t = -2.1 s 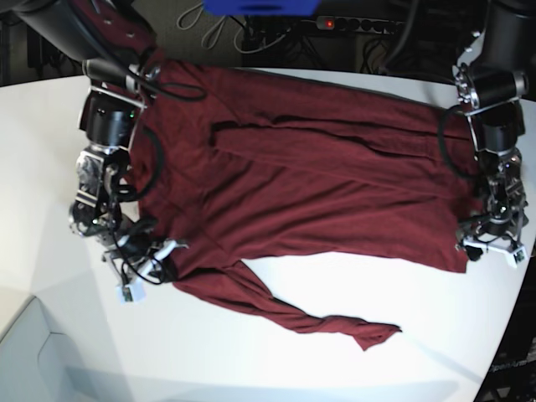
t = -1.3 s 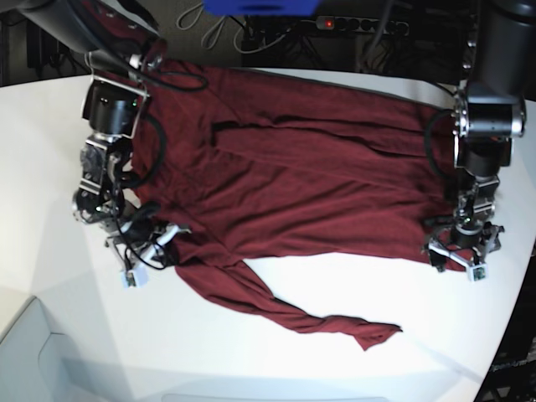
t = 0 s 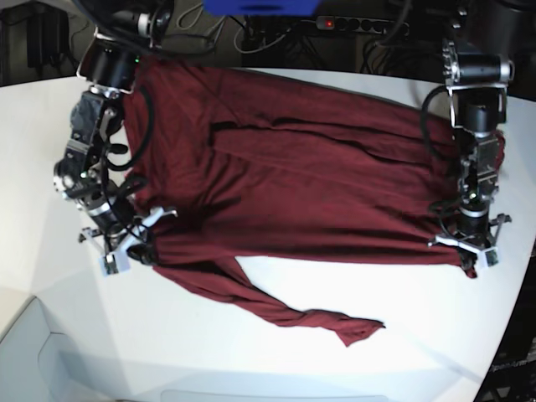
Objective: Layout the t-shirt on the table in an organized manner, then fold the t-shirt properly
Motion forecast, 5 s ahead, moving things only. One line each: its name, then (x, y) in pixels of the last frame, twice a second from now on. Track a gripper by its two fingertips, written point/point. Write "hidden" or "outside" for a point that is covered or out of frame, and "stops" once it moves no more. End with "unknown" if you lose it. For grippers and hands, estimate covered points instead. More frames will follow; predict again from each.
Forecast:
dark red long-sleeved t-shirt: (293, 177) (290, 168) (287, 159) (284, 153) stops
robot's left gripper: (469, 269)/(466, 270) (471, 259)/(469, 260) (498, 218)/(495, 219) (485, 179)/(483, 180) (485, 176)/(483, 177) (491, 173)/(476, 179) (495, 170)/(472, 179) (494, 170)/(472, 179) (493, 172)/(470, 181) stops
robot's right gripper: (154, 263)/(152, 264) (148, 224)/(146, 224) (155, 171)/(153, 171) (165, 141)/(164, 141) (167, 137)/(165, 137) (174, 131)/(172, 132) (151, 133)/(126, 140) (192, 215)/(166, 226) (244, 237)/(224, 249) (241, 244)/(226, 252) (237, 250)/(221, 257)

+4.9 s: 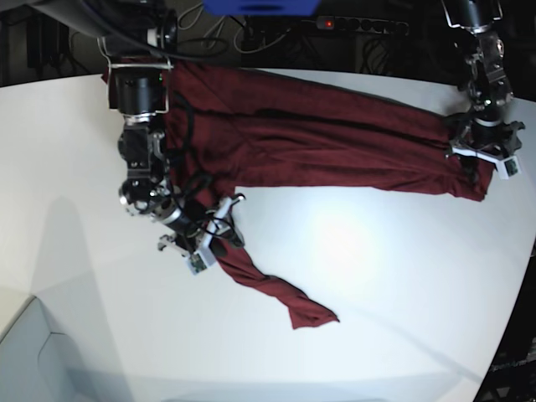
dark red long-sleeved t-shirt: (281, 151) (281, 151) (281, 151) (281, 150) (280, 146) (284, 137) stops
robot's left gripper: (493, 173)/(469, 182) (492, 175)/(469, 184) (492, 177)/(469, 186) (492, 177)/(468, 186) (491, 177)/(468, 186) (491, 181)/(468, 190) (494, 189)/(470, 198) (504, 215)/(477, 223) (454, 237)/(424, 243) (359, 218)/(329, 218) (329, 218)/(300, 215)
robot's right gripper: (241, 247)/(226, 255) (234, 250)/(219, 257) (226, 248)/(211, 253) (219, 248)/(218, 249) (237, 258)/(235, 258) (333, 186)/(332, 188) (346, 130)/(344, 131) (349, 103)/(331, 125) (320, 112)/(300, 136) (262, 146)/(238, 165) (249, 152)/(224, 170)

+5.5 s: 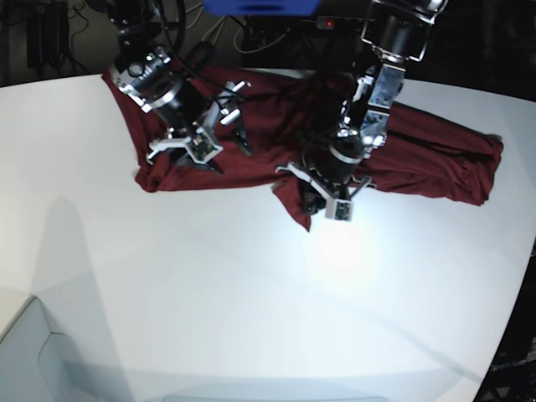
robot's left gripper: (306, 214)/(305, 214) (386, 237)/(385, 237) (487, 173)/(486, 173) (495, 173)/(494, 173) (494, 187)/(490, 188) (493, 181)/(484, 182) (502, 195)/(491, 197) (455, 129)/(445, 127) (456, 135)/(422, 119) (453, 138)/(421, 117) (449, 139)/(420, 118)
robot's right gripper: (249, 154)/(224, 172) (243, 162)/(218, 180) (265, 161)/(241, 180) (278, 156)/(254, 176) (276, 156)/(252, 176) (276, 155)/(252, 175) (278, 155)/(254, 175) (278, 156)/(254, 176) (278, 156)/(254, 176) (277, 156)/(253, 176) (277, 162)/(253, 182)

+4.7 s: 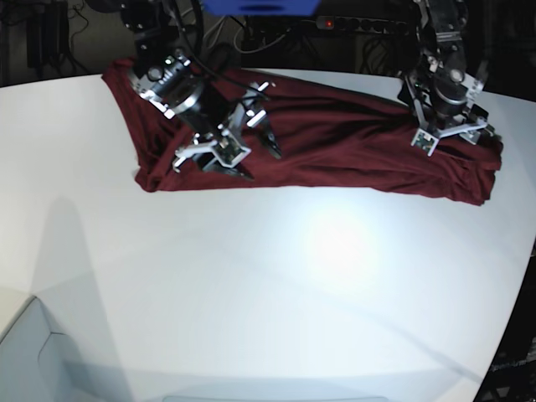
dark red long-sleeved t-shirt: (286, 134) (286, 134) (286, 134) (286, 134) (288, 135) (292, 137) (293, 139) (294, 142) stops
robot's left gripper: (450, 134)/(418, 113) (447, 145)/(425, 130) (440, 141)/(432, 136) (439, 144)/(438, 144) (455, 197)/(455, 196) (414, 229)/(414, 228) (386, 262)/(386, 262) (376, 281)/(361, 259) (406, 226)/(390, 201) (394, 220)/(383, 203) (389, 210)/(384, 203)

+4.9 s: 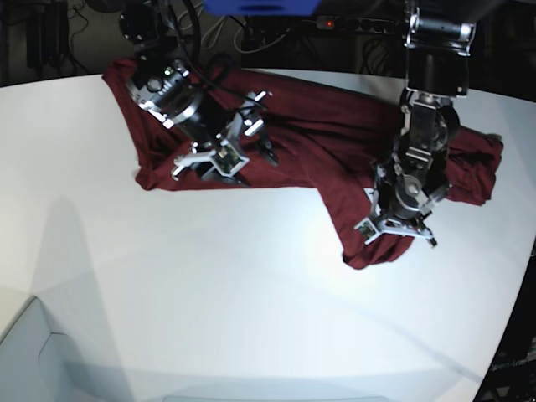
dark red long-sleeved t-shirt: (296, 144) (296, 144) (296, 144) (296, 143) (297, 141) (297, 138) (289, 135) stops
robot's left gripper: (389, 211)/(384, 203) (410, 215)/(397, 201) (405, 210)/(398, 202) (411, 203)/(411, 202) (460, 270)/(459, 269) (528, 245)/(528, 245) (509, 192)/(509, 192) (508, 192)/(508, 192) (483, 173)/(482, 173) (491, 185)/(490, 185) (486, 174)/(481, 171)
robot's right gripper: (274, 165)/(251, 185) (273, 166)/(250, 186) (272, 166)/(248, 186) (272, 165)/(248, 185) (273, 165)/(249, 184) (275, 164)/(251, 184) (283, 167)/(258, 186) (243, 156)/(217, 171) (211, 158)/(184, 170) (200, 154)/(174, 165) (183, 156)/(157, 165)

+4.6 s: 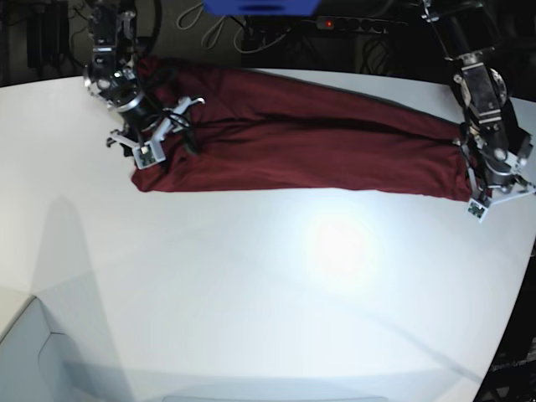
dark red long-sleeved t-shirt: (288, 134) (288, 134) (287, 135) (288, 135) (289, 135) (288, 135) (287, 137) (285, 138) (308, 140) (304, 140) (294, 138)
robot's left gripper: (492, 183)/(492, 182) (490, 180)/(482, 174) (518, 194)/(492, 185) (520, 172)/(494, 173) (515, 165)/(473, 168) (491, 180)/(451, 180) (474, 187)/(434, 186) (453, 189)/(446, 189) (506, 189)/(501, 189) (479, 208)/(474, 207) (377, 180)/(372, 177)
robot's right gripper: (195, 155)/(168, 165) (183, 156)/(157, 165) (185, 156)/(159, 165) (189, 156)/(163, 166) (195, 156)/(169, 165) (195, 160)/(168, 170) (193, 163)/(166, 172) (192, 168)/(166, 178) stops

